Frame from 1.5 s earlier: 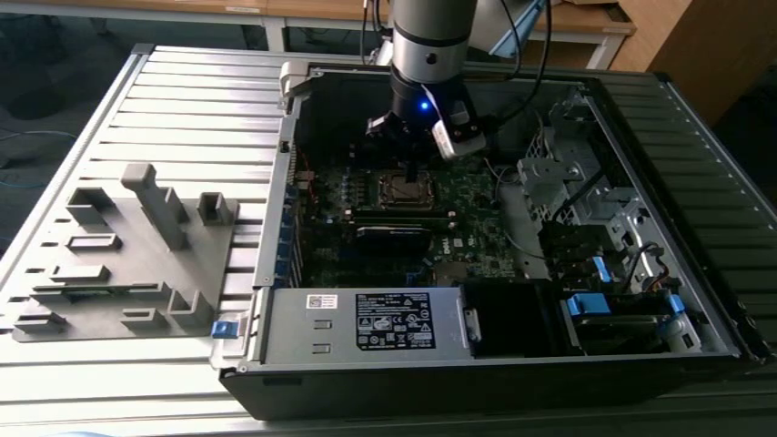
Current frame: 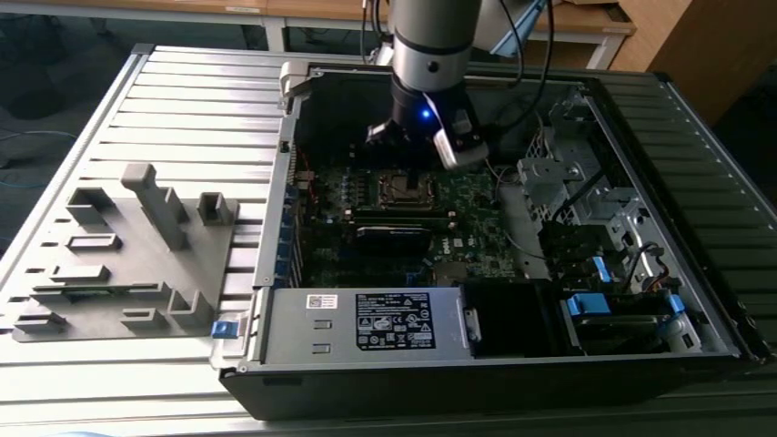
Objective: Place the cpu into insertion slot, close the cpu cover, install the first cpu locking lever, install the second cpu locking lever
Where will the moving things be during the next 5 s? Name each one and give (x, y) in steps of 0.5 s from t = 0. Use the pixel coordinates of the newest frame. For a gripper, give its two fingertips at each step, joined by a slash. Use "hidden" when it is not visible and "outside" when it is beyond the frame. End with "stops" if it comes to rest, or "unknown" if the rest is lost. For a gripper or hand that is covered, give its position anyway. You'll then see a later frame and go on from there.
gripper: (415, 183)/(414, 182) (414, 184)/(414, 184) (412, 185)/(411, 185) (408, 185)/(407, 185) (405, 188)/(405, 188) (404, 190)/(404, 190) (404, 190)/(403, 190) (401, 190)/(401, 190) stops

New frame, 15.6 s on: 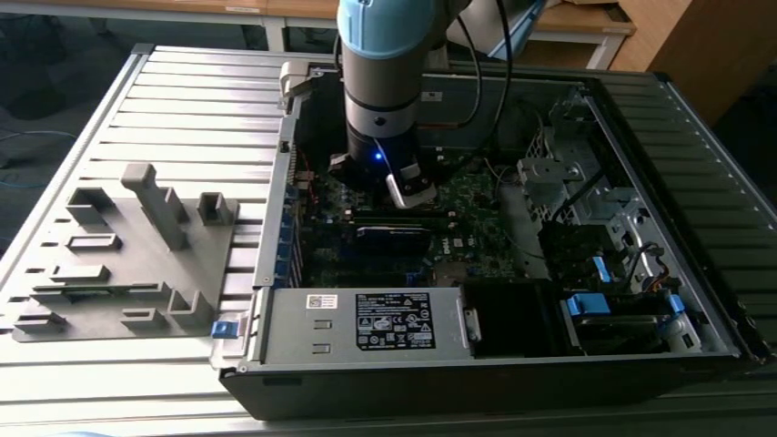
gripper: (382, 199)/(382, 199) (382, 199)/(381, 199) (381, 199)/(381, 199) (381, 199)/(380, 199) (381, 197)/(381, 197) (381, 193)/(381, 193) (382, 188)/(381, 188) (382, 186)/(381, 186) (382, 186)/(381, 186) (386, 186)/(386, 186) (395, 186)/(395, 186)

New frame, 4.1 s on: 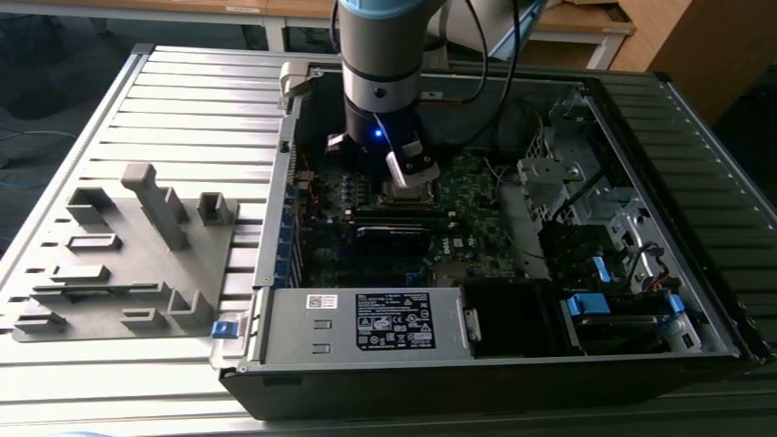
gripper: (382, 186)/(382, 186) (388, 186)/(387, 186) (396, 186)/(396, 186) (405, 186)/(405, 186) (412, 186)/(411, 186) (412, 181)/(411, 181) (411, 176)/(411, 176) stops

